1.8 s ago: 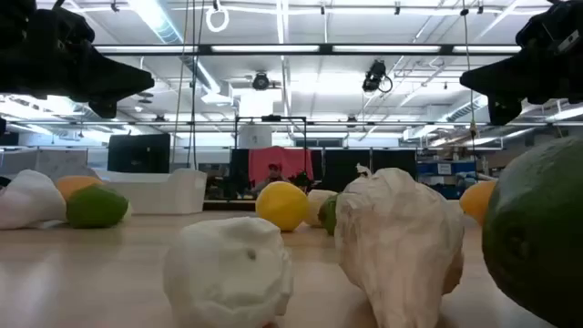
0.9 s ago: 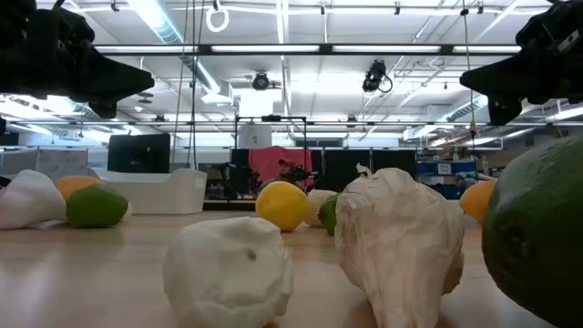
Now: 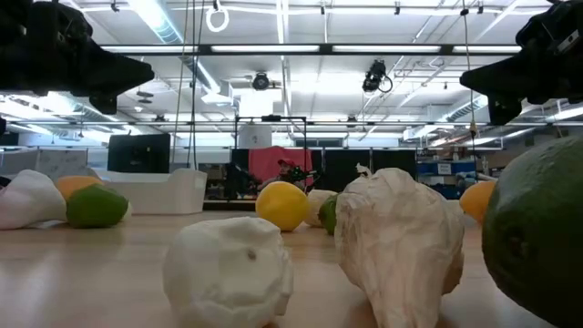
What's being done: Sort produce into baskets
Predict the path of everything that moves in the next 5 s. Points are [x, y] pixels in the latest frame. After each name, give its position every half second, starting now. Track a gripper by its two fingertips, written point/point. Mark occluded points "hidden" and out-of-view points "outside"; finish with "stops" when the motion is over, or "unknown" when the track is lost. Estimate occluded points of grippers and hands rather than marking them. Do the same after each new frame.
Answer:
green lime: hidden hidden hidden hidden hidden hidden hidden hidden [287, 168] [286, 167] [242, 151]
robot's left gripper: [153, 75]/[150, 69] [152, 56]/[149, 49] [173, 96]/[174, 90] [222, 106]/[227, 101] [262, 123]/[267, 120] [266, 134]/[272, 133] [264, 132]/[270, 132] [263, 134]/[270, 135] [275, 153]/[281, 158] [281, 159]/[284, 165] [238, 144]/[243, 147]
robot's right gripper: [459, 79]/[457, 82] [450, 71]/[449, 74] [425, 103]/[430, 116] [392, 108]/[400, 125] [348, 118]/[360, 131] [326, 172]/[343, 178] [317, 205]/[338, 209] [322, 206]/[331, 207] [289, 173]/[296, 172] [285, 168]/[291, 168] [291, 174]/[303, 176]

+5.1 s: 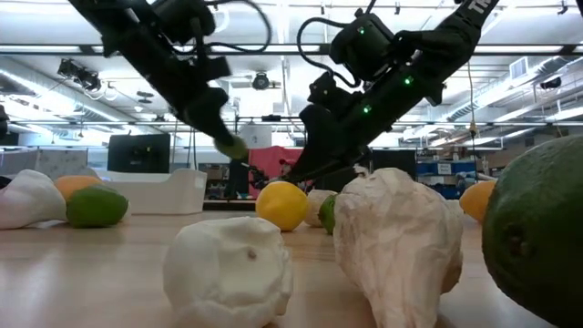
green lime: [97, 206] [97, 206] [97, 206] [97, 206] [97, 206] [118, 194] [155, 173] [162, 165] [150, 166] hidden hidden
robot's left gripper: [222, 139]/[227, 141] [167, 140]/[176, 144] [161, 152]/[176, 158] [166, 158]/[161, 143] [142, 176]/[117, 169] [116, 227]/[77, 235] [161, 189]/[151, 192] [176, 155]/[177, 157] [143, 168]/[148, 173] [144, 169]/[155, 177] [163, 161]/[172, 166]
robot's right gripper: [292, 176]/[305, 178] [291, 174]/[304, 175] [293, 172]/[306, 171] [294, 172]/[307, 170] [294, 172]/[306, 169] [293, 172]/[305, 169] [293, 172]/[305, 169] [298, 177]/[310, 174] [298, 177]/[310, 173] [296, 161]/[309, 161] [341, 136]/[346, 141]

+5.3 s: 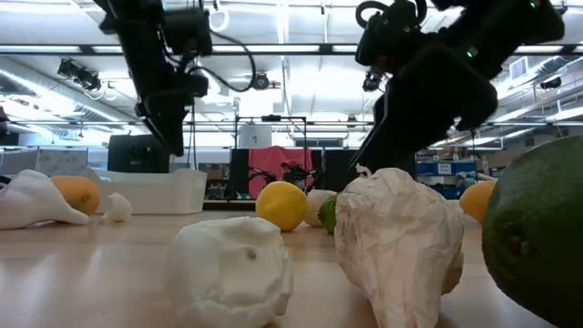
green lime: [345, 215] [345, 215] [343, 215] [330, 180] [305, 124] [294, 115] [274, 115] [204, 127] [177, 155] hidden hidden
robot's left gripper: [174, 153]/[181, 156] [219, 118]/[223, 107] [252, 124]/[253, 112] [271, 153]/[264, 149] [297, 132]/[289, 120] [297, 128]/[293, 121] [265, 122]/[268, 119] [198, 124]/[205, 125] [167, 153]/[174, 156] [164, 176]/[171, 181] [160, 171]/[173, 180]
robot's right gripper: [354, 173]/[352, 170] [350, 206]/[347, 197] [351, 222]/[350, 214] [335, 182]/[335, 179] [301, 126]/[305, 129] [298, 119]/[303, 124] [331, 176]/[342, 176] [338, 183]/[343, 184] [335, 179]/[339, 180] [354, 164]/[358, 169] [436, 150]/[434, 158]

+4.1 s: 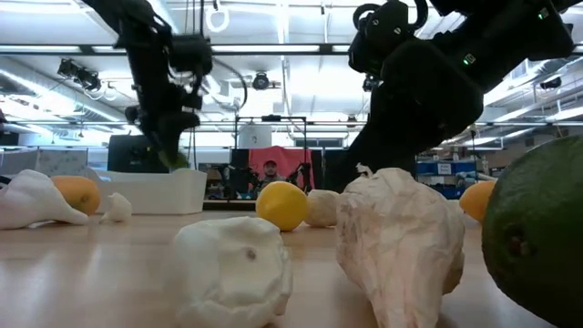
robot's left gripper: [165, 160]/[172, 164] [164, 175]/[172, 181] [165, 168]/[178, 176] [200, 135]/[213, 136] [222, 115]/[230, 109] [230, 101]/[235, 91] [240, 100]/[245, 89] [240, 100]/[245, 90] [239, 100]/[245, 89] [239, 101]/[244, 90] [283, 118]/[289, 105]
robot's right gripper: [333, 177]/[338, 178] [369, 164]/[373, 168] [456, 148]/[454, 157] [507, 168]/[520, 168] [535, 182]/[564, 181] [520, 201]/[551, 204] [507, 202]/[531, 204] [502, 202]/[540, 206] [503, 200]/[529, 205] [508, 195]/[530, 200] [390, 97]/[396, 113]

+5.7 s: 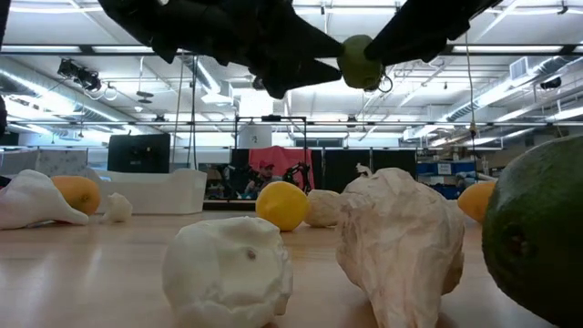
green lime: [361, 62] [355, 57] [329, 62] [279, 91] [199, 130] [165, 164] hidden hidden hidden hidden hidden
dark green lime: [572, 234] [572, 234] [572, 234] [572, 234] [572, 234] [572, 234] [572, 234] [572, 234] [572, 234] [572, 234] [486, 196]
long-stemmed garlic bulb: [399, 246] [399, 246] [399, 246] [399, 246] [399, 246] [399, 246] [399, 246] [399, 246] [399, 246] [399, 246] [372, 247]
robot's left gripper: [343, 73]/[345, 49] [346, 60]/[348, 34] [348, 50]/[350, 28] [287, 89]/[292, 83] [190, 126]/[198, 129] [165, 158]/[177, 163] [165, 161]/[180, 167] [188, 155]/[199, 160] [211, 129]/[221, 130] [224, 105]/[232, 102] [232, 102]/[235, 92]
robot's right gripper: [366, 58]/[365, 68] [361, 51]/[360, 61] [354, 43]/[353, 55] [372, 63]/[371, 77] [375, 72]/[377, 92] [349, 127]/[351, 138] [381, 87]/[364, 122] outside/[438, 65] outside/[448, 124] outside/[513, 206] outside/[506, 211]

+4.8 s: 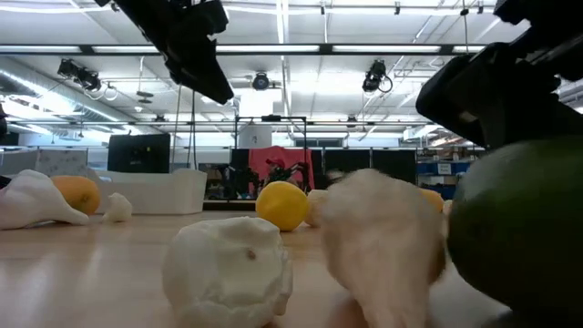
dark green lime: [543, 231] [400, 144] [313, 109] [283, 104] [275, 102] [239, 114] [183, 150] hidden hidden hidden hidden
long-stemmed garlic bulb: [384, 246] [353, 247] [341, 248] stops
robot's left gripper: [227, 102]/[233, 97] [242, 99]/[242, 83] [267, 88]/[259, 72] [275, 103]/[267, 90] [276, 101]/[270, 90] [235, 114]/[240, 117] [176, 141]/[187, 144] [155, 162]/[169, 166] [158, 162]/[178, 167] [195, 138]/[213, 137] [206, 127]/[223, 123]
robot's right gripper: outside/[520, 217] [425, 138]/[401, 145] [306, 103]/[314, 108] [287, 104]/[296, 105] [277, 94]/[287, 97] [297, 113]/[309, 117] [308, 113]/[319, 117] [305, 113]/[317, 116] [303, 115]/[316, 118] [298, 131]/[311, 127] [298, 152]/[308, 149]

